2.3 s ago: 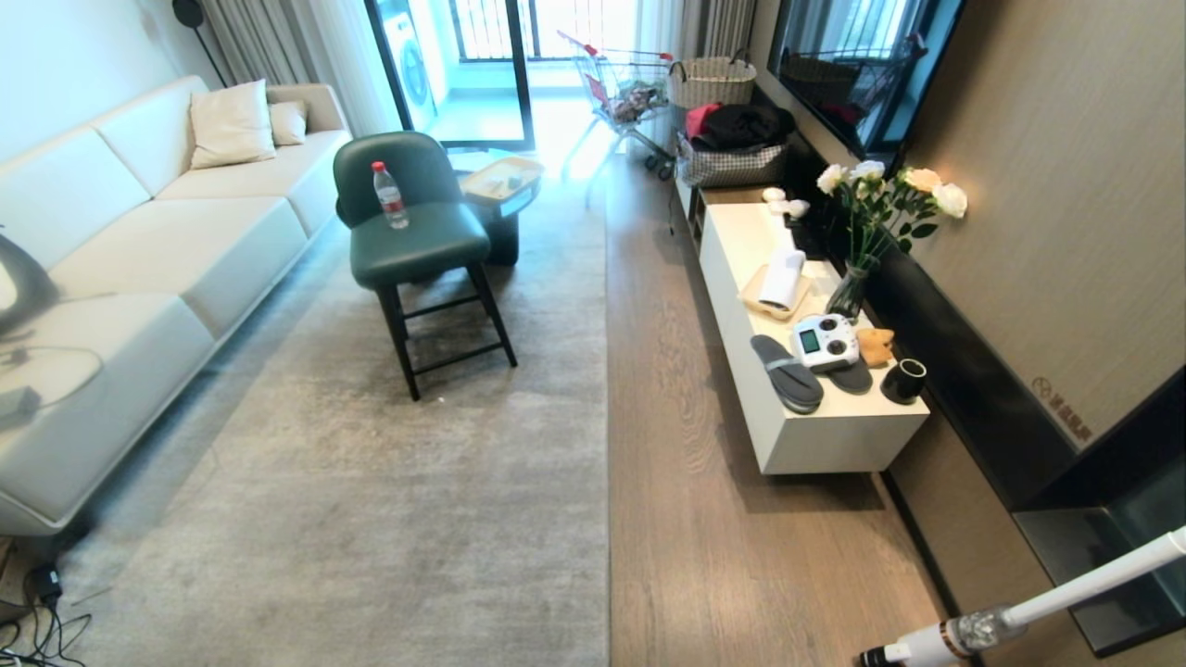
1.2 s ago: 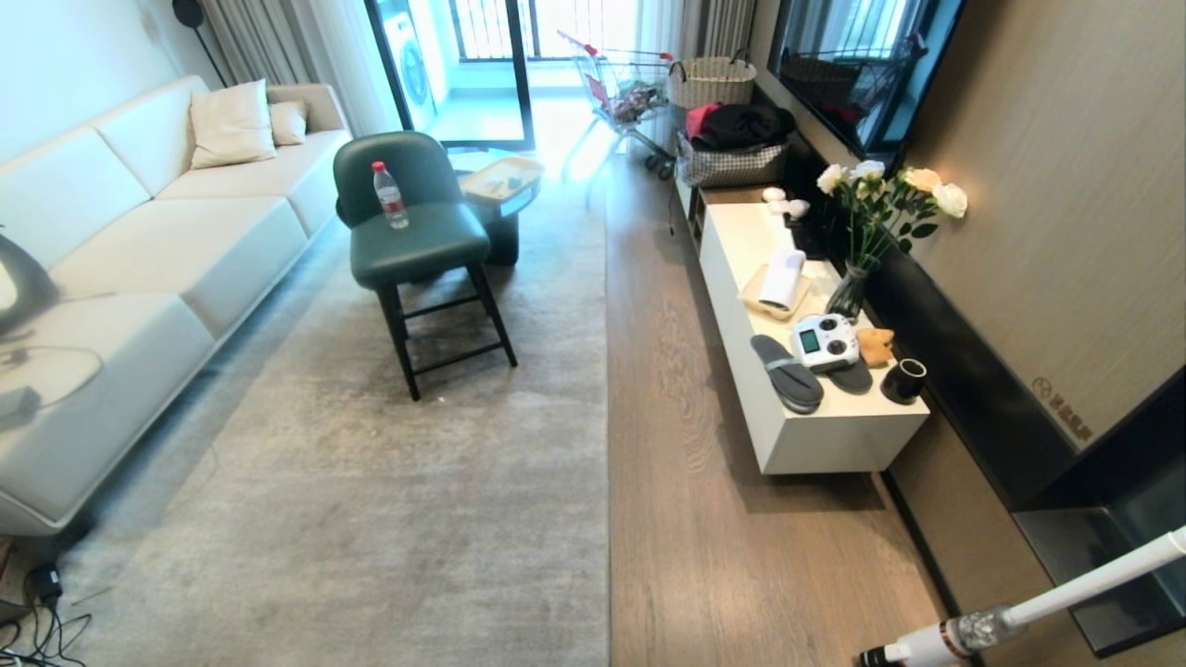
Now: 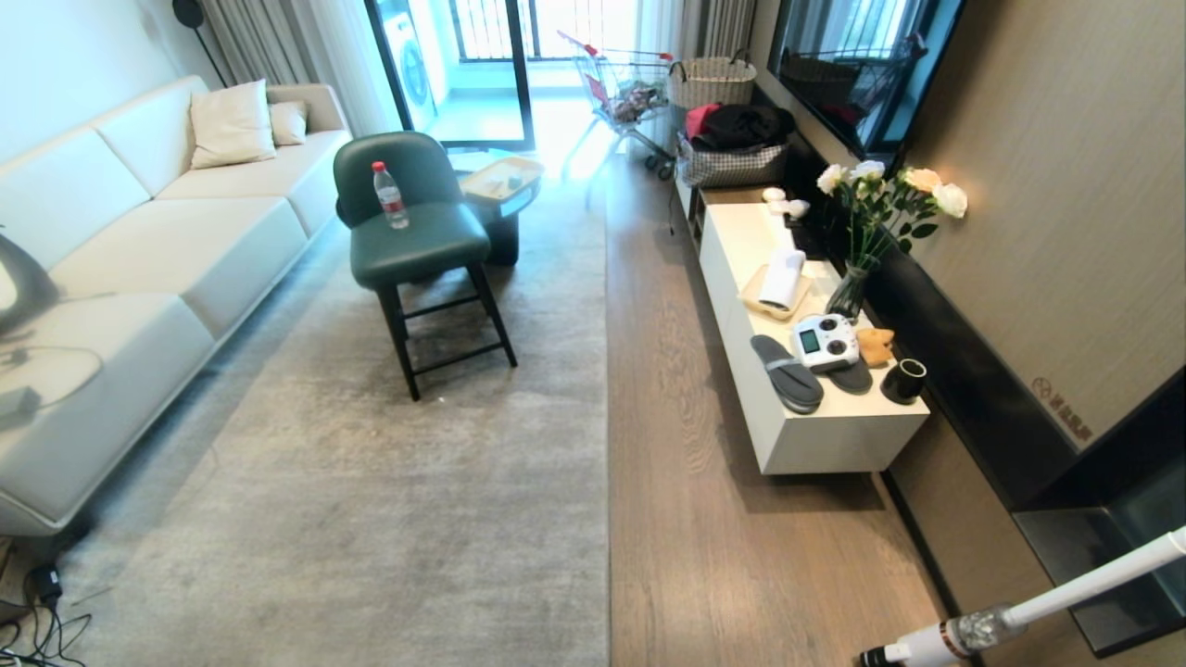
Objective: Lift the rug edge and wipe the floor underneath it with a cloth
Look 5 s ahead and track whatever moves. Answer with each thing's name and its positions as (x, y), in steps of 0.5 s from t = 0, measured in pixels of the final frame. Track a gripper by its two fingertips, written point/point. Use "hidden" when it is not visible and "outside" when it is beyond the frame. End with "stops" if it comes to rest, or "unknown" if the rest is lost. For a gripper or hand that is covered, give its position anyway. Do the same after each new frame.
light gray rug: (397, 461) (397, 461) (395, 460) (392, 458) (387, 456) (381, 454) (375, 451) (366, 445) (357, 438) (349, 428) (345, 421)

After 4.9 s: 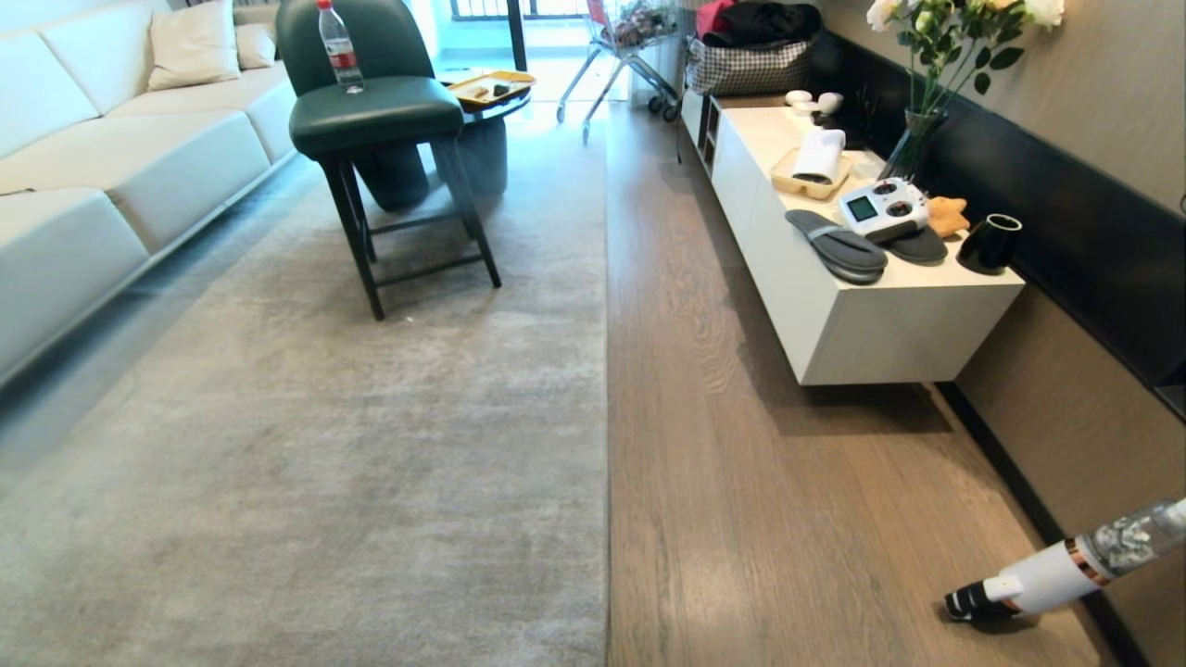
light gray rug: (345, 421) (344, 420) (341, 417) (341, 417) (341, 417) (341, 415) (338, 406) (330, 376) (324, 345) (317, 324) (309, 306)

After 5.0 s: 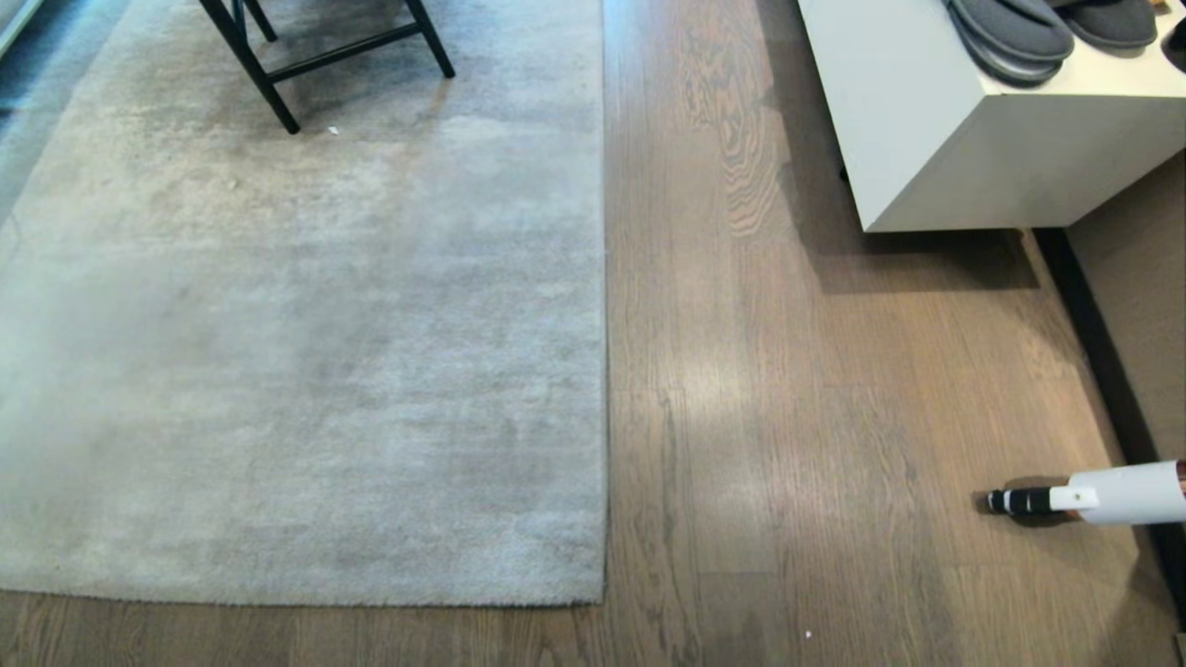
light gray rug: (309, 306) (304, 292) (302, 282) (302, 275) (302, 268) (301, 263) stops

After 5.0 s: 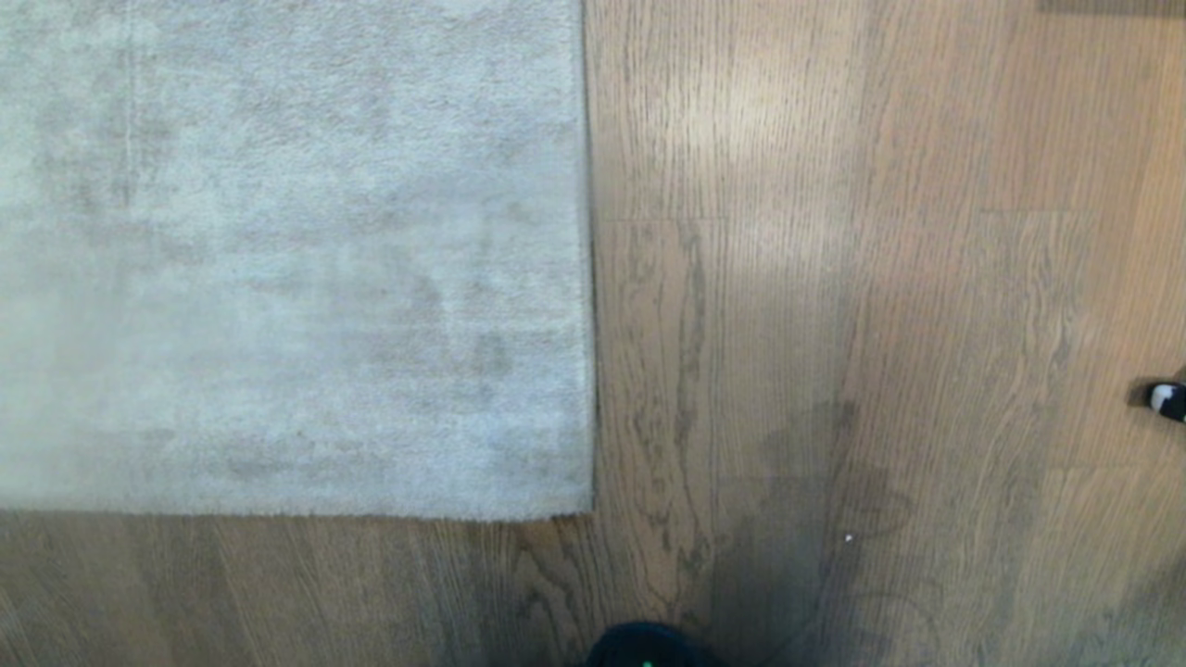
light gray rug: (296, 258) (251, 259) (206, 261) (206, 265) (204, 239) stops

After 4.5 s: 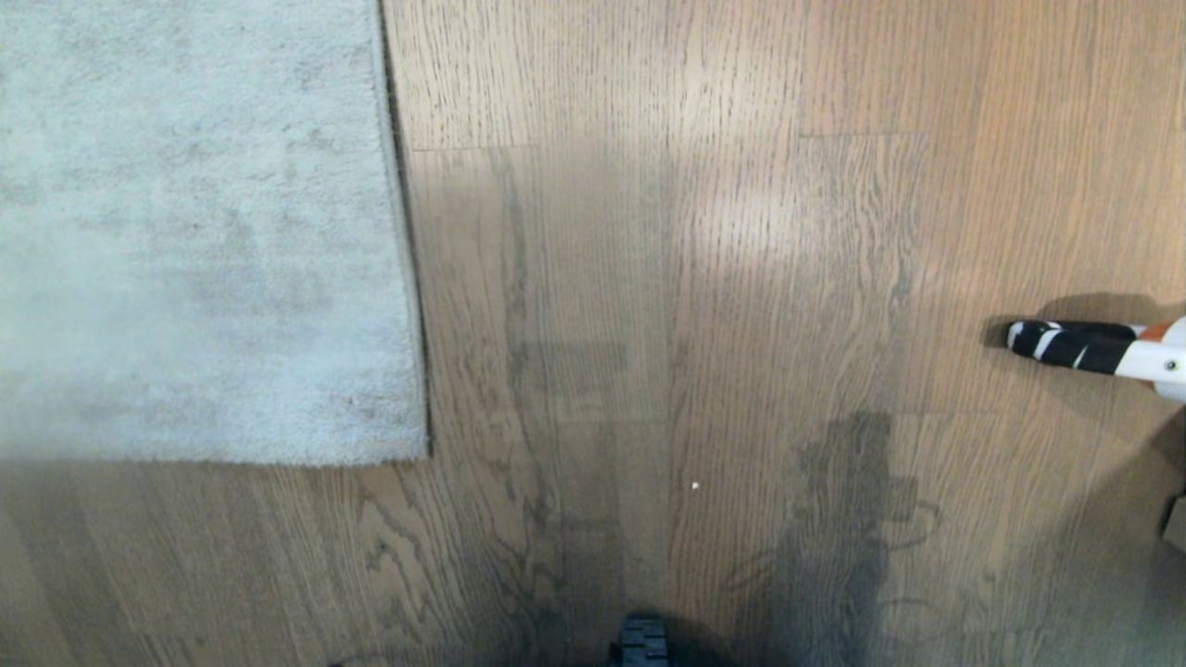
robot's left gripper: outside outside (268, 650)/(271, 652) (353, 594)/(355, 595) (335, 607)/(337, 608) (322, 625)/(325, 626) (380, 555)/(382, 556) (406, 512)/(408, 512) (428, 468)/(430, 469) (407, 442)/(448, 448) (362, 420)/(436, 435)

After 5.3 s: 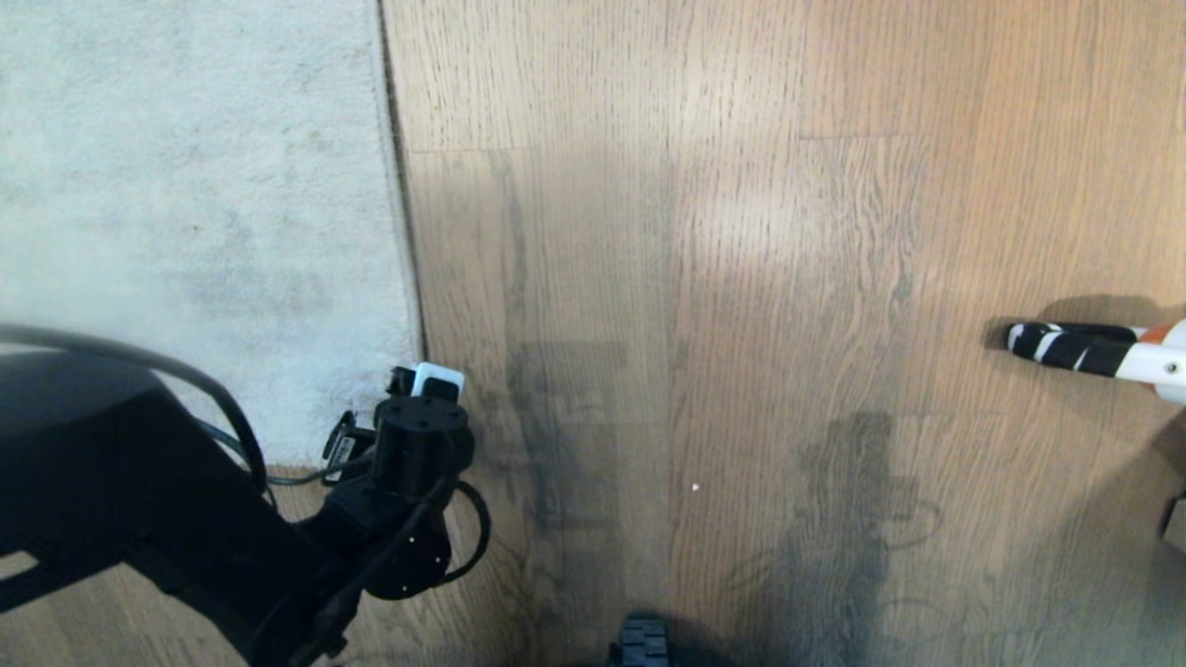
robot's left gripper: (355, 423)/(436, 440) (346, 435)/(429, 453) (320, 432)/(404, 449) (315, 411)/(401, 428) (315, 394)/(404, 408) (312, 365)/(402, 378) (317, 377)/(408, 390) (317, 418)/(408, 434) (322, 429)/(410, 448) (325, 418)/(410, 444) (322, 389)/(404, 422)

